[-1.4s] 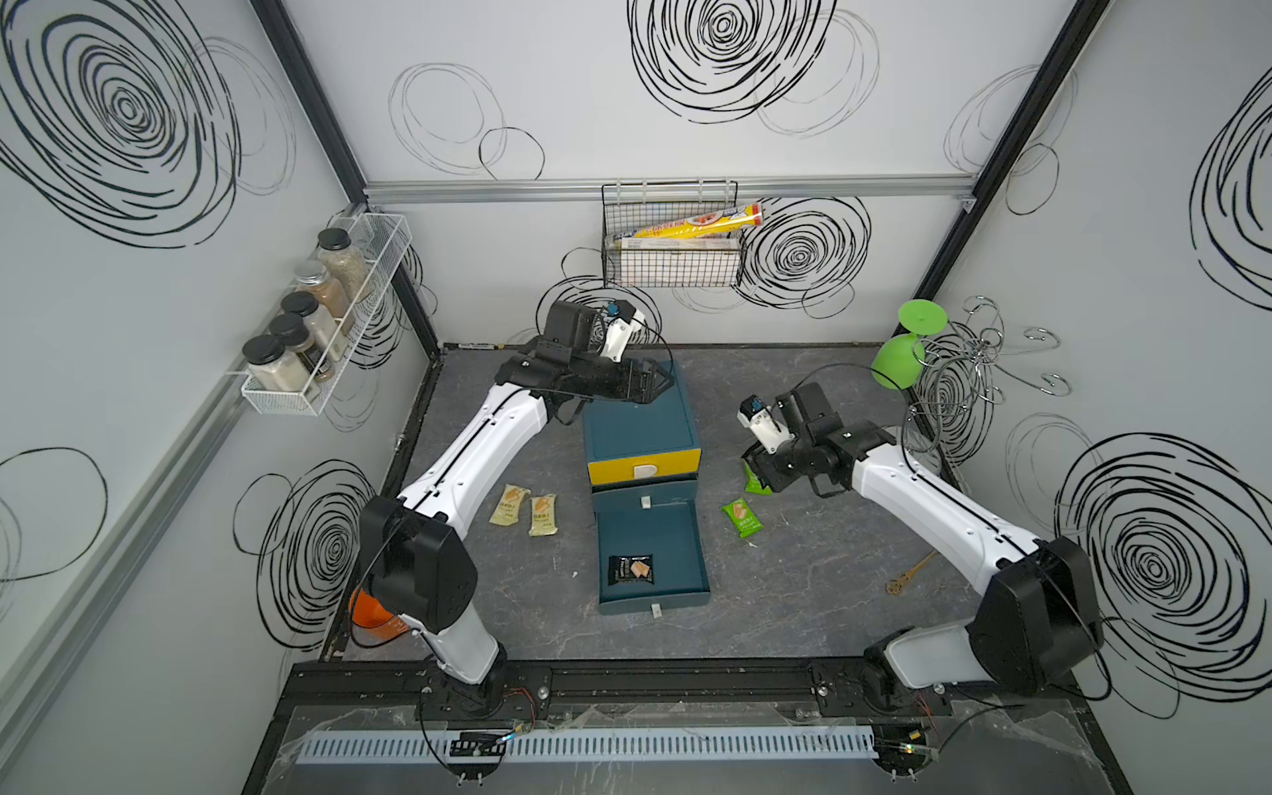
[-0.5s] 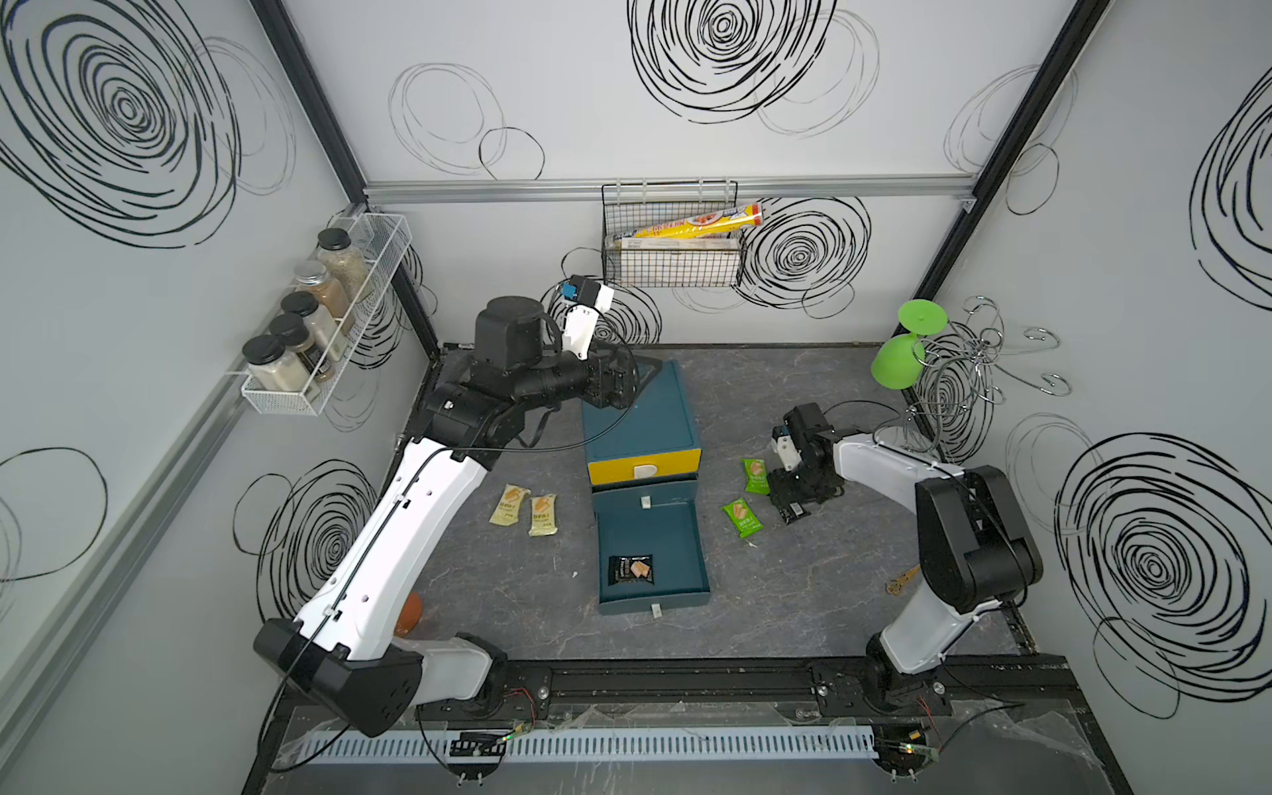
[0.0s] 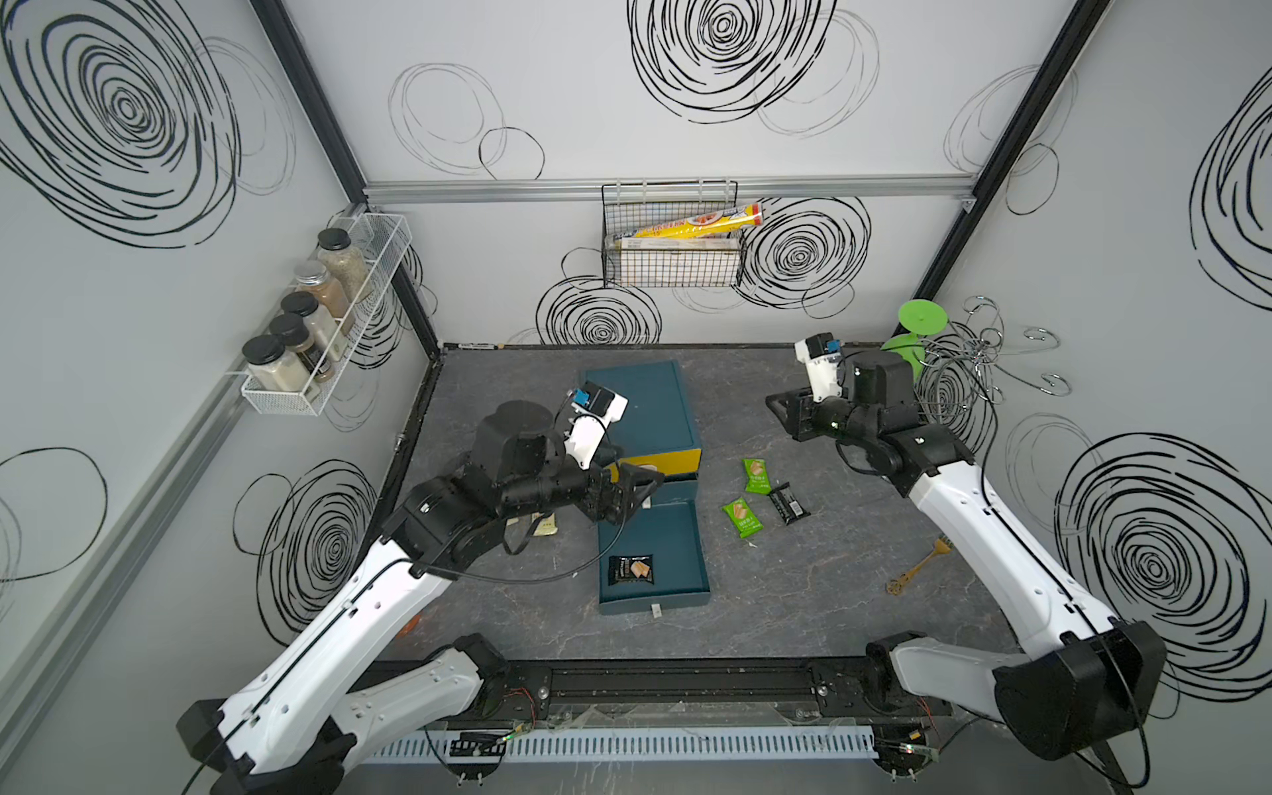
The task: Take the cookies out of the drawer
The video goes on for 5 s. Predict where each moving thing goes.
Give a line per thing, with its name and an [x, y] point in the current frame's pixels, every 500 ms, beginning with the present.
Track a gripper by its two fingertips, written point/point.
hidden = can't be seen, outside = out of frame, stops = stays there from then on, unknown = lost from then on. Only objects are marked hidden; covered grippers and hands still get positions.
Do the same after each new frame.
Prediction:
black cookie packet with cookie picture: [630, 568] [630, 568] [630, 568] [630, 568] [630, 568] [630, 568] [630, 568] [630, 567] [638, 547] [675, 547] hidden
robot's left gripper: [623, 449]/[661, 475] [632, 522]/[670, 548] [630, 535]/[663, 561] [636, 539]/[659, 575] [622, 544]/[642, 583] [619, 545]/[640, 586] [624, 552]/[640, 582] [629, 554]/[639, 574] [640, 531]/[651, 549] [666, 508]/[678, 528] [749, 551]/[758, 576]
robot's right gripper: [764, 401]/[776, 399] [679, 400]/[680, 399] [660, 417]/[661, 417] [657, 416]/[657, 416] [656, 416]/[656, 416] [655, 416]/[655, 416] [654, 416]/[654, 416] [653, 415]/[654, 415] [653, 415]/[653, 414] [653, 415]/[653, 415] [675, 397]/[676, 396]

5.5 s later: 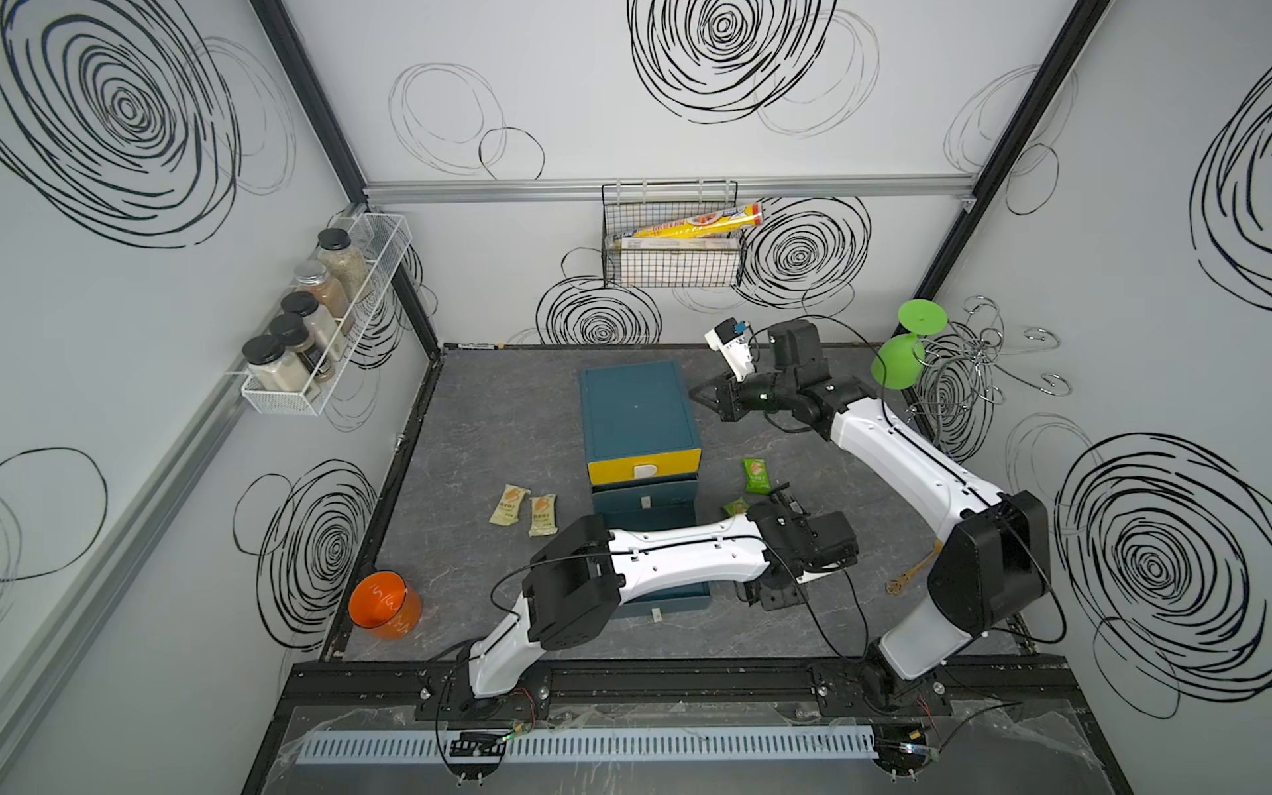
teal drawer: [652, 558] [652, 558] [652, 558] [652, 558] [652, 558] [652, 558] [652, 554] [650, 536] [648, 518] [646, 506] [644, 500]
robot's left gripper: [772, 564]/[781, 593] [767, 548]/[780, 589] [732, 449]/[746, 468] [668, 389]/[669, 390] [681, 399]/[682, 399] [682, 397]/[683, 398] [683, 399]/[684, 400] stops
robot's right gripper: [691, 393]/[692, 393] [696, 392]/[697, 391] [740, 376]/[741, 376] [710, 530]/[710, 529] [661, 619]/[662, 618] [651, 642]/[652, 641] [651, 613]/[651, 612] [650, 581]/[650, 581] [642, 545]/[643, 545] [636, 520]/[637, 520] [637, 509]/[637, 508]

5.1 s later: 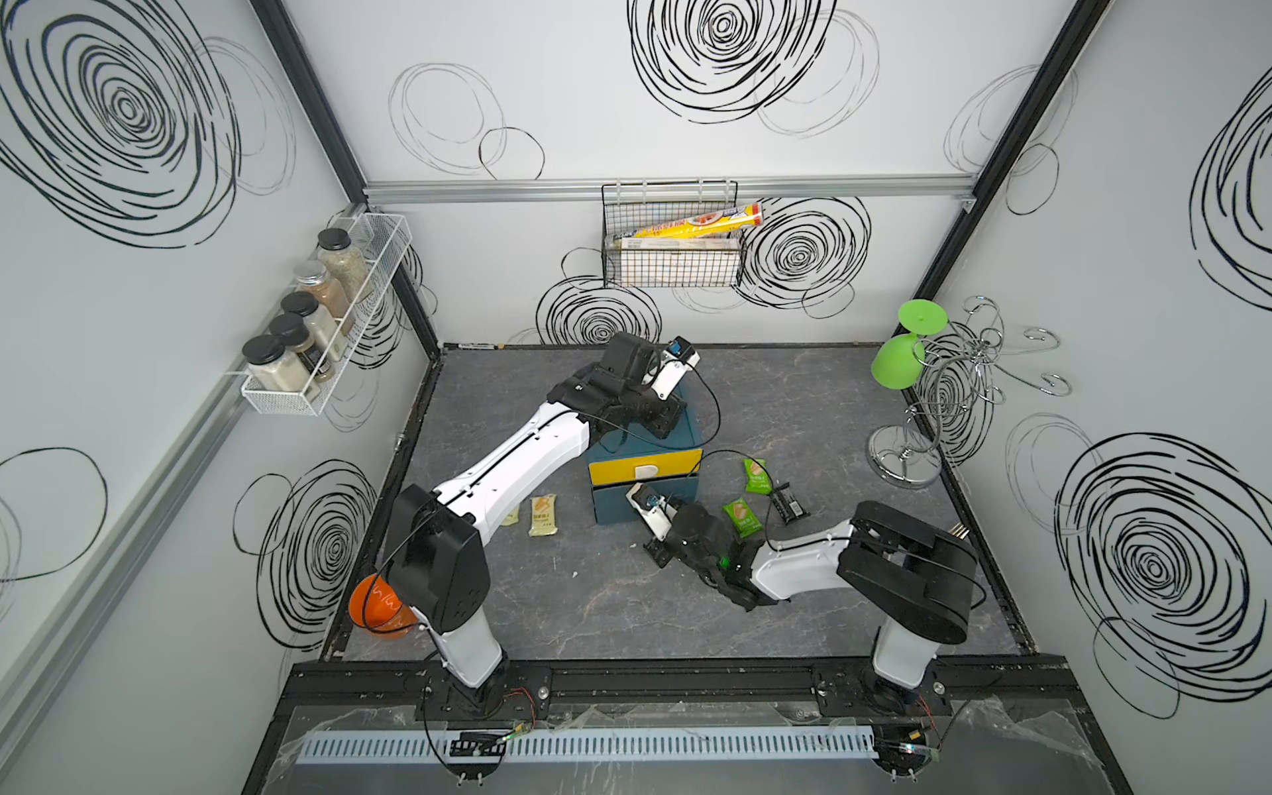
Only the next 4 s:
robot's left gripper: [684, 408]/[685, 409] [684, 410]/[685, 411] [684, 411]/[685, 412] [676, 404]/[693, 417] [653, 381]/[692, 401] [492, 345]/[549, 344] [460, 455]/[510, 439] [474, 468]/[522, 456] [474, 456]/[522, 445]
robot's right gripper: [637, 511]/[638, 511] [646, 525]/[646, 524] [642, 502]/[643, 502] [647, 496]/[647, 496] [687, 496]/[687, 495] [798, 416]/[855, 412] [842, 446]/[895, 458] stops

